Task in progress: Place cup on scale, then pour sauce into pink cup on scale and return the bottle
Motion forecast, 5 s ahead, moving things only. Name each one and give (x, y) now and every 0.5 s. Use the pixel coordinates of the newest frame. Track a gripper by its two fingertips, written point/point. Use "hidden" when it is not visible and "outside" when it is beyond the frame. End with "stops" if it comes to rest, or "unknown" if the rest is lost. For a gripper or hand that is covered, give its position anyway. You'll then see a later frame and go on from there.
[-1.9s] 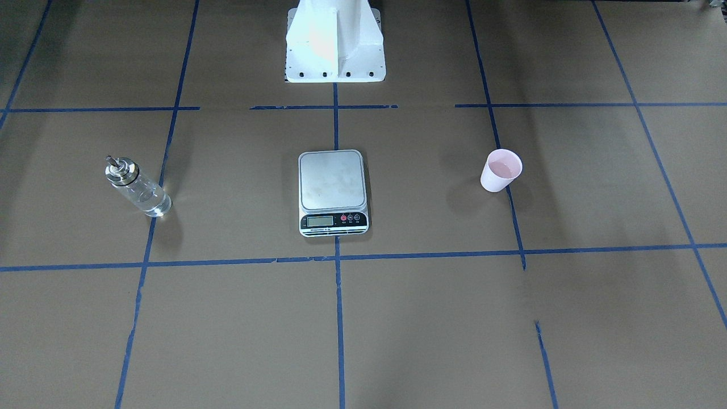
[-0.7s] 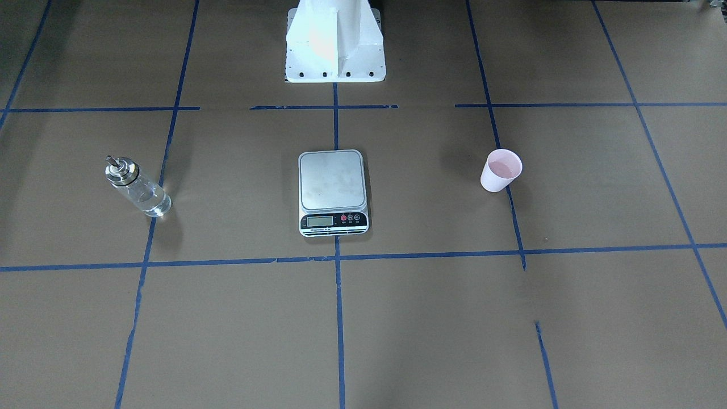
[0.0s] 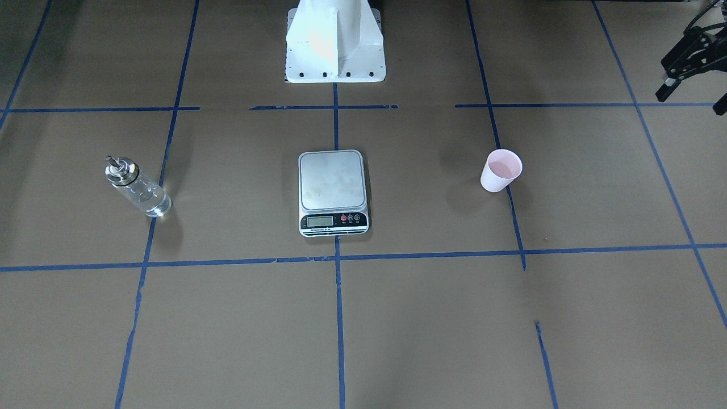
pink cup: (501, 170) (501, 170) (501, 170) (501, 170) (501, 170) (501, 170) (501, 170) (494, 168) (475, 161) (456, 154) (429, 151)
robot's left gripper: (715, 112)/(662, 99) (643, 127)/(597, 116) (566, 136)/(528, 140) (546, 148)/(511, 156) (542, 158)/(508, 166) (535, 160)/(501, 167) (528, 161)/(502, 167) (521, 164)/(505, 167) (512, 165)/(509, 165) (497, 149)/(496, 149) (440, 143)/(439, 143)

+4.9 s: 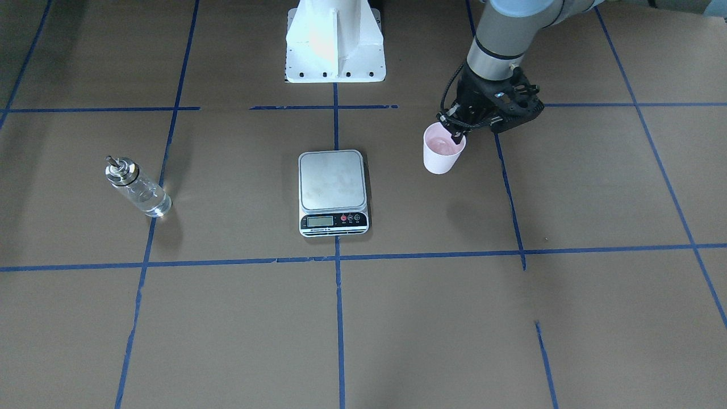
pink cup: (442, 149) (397, 155) (352, 162) (329, 166) stops
robot's left gripper: (460, 141)/(458, 141) (386, 148)/(385, 149) (347, 151)/(346, 151) (342, 155)/(341, 156) (341, 160)/(340, 160) (351, 154)/(332, 164) (363, 138)/(326, 155) (394, 120)/(353, 135) (439, 113)/(396, 125) (509, 115)/(462, 125) (601, 123)/(546, 129)
robot's right gripper: outside outside outside outside outside outside outside outside outside (77, 69)/(28, 73) (120, 83)/(74, 86)

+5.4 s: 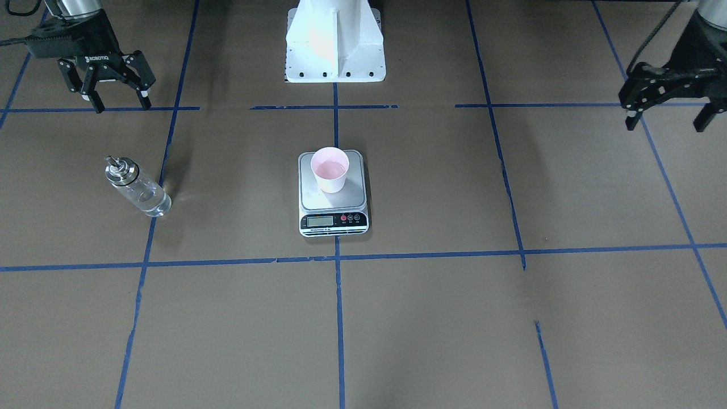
clear bottle with metal spout: (139, 187) (139, 187) (139, 187) (139, 187) (139, 187) (139, 187) (138, 188) (136, 188) (139, 187) (158, 181) (176, 175)
robot's left gripper: (693, 129)/(630, 127) outside/(716, 123) outside outside outside outside outside outside outside stops
robot's right gripper: (146, 109)/(103, 111) (146, 131)/(103, 134) (150, 151)/(106, 155) (162, 161)/(119, 165) (164, 164)/(120, 169) (158, 172)/(113, 176) (167, 185)/(122, 189) (162, 190)/(118, 193) (154, 196)/(122, 198) (162, 193)/(127, 196) (193, 186)/(155, 189)

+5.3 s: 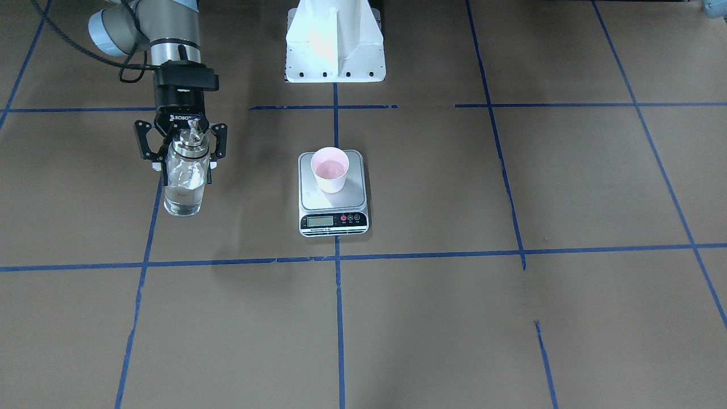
clear bottle with metal spout: (186, 172) (204, 169) (222, 167) (239, 166) (249, 173) (247, 173) (245, 173) (244, 172) (244, 162) stops
robot's right gripper: (204, 183)/(167, 185) (230, 177)/(200, 171) (240, 177)/(217, 166) (240, 180)/(224, 167) (246, 186)/(237, 171) (242, 189)/(239, 172) (238, 190)/(239, 173) (236, 185)/(242, 167) (237, 175)/(244, 155) (236, 174)/(244, 154) (237, 178)/(239, 159)

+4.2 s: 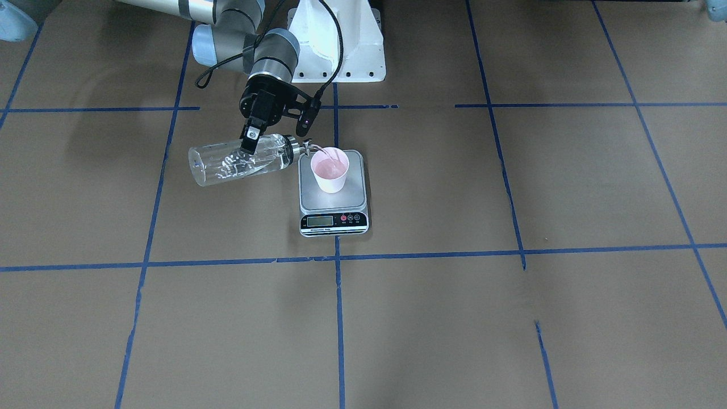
clear bottle with metal spout: (244, 159) (244, 162) (245, 166) (250, 168) (255, 164) (246, 165) (228, 168) (209, 172) (187, 176) (162, 181) (142, 182)
robot's right gripper: (236, 174)/(245, 153) (235, 176)/(242, 155) (239, 180)/(240, 161) (247, 182)/(242, 165) (255, 180)/(243, 165) (261, 166)/(239, 155) (259, 157)/(228, 151) (234, 177)/(197, 176) (207, 192)/(169, 190) (180, 194)/(147, 190) (161, 193)/(131, 187)

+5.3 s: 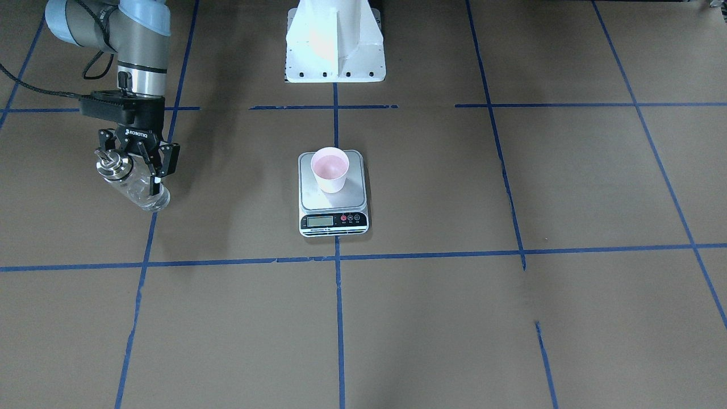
robot's right gripper: (152, 193)/(122, 186) (142, 192)/(114, 184) (148, 191)/(121, 182) (146, 194)/(119, 185) (149, 193)/(122, 184) (153, 192)/(126, 184) (153, 192)/(125, 183) (152, 192)/(125, 183) (153, 191)/(126, 183) (160, 189)/(122, 178) (166, 183)/(128, 172)

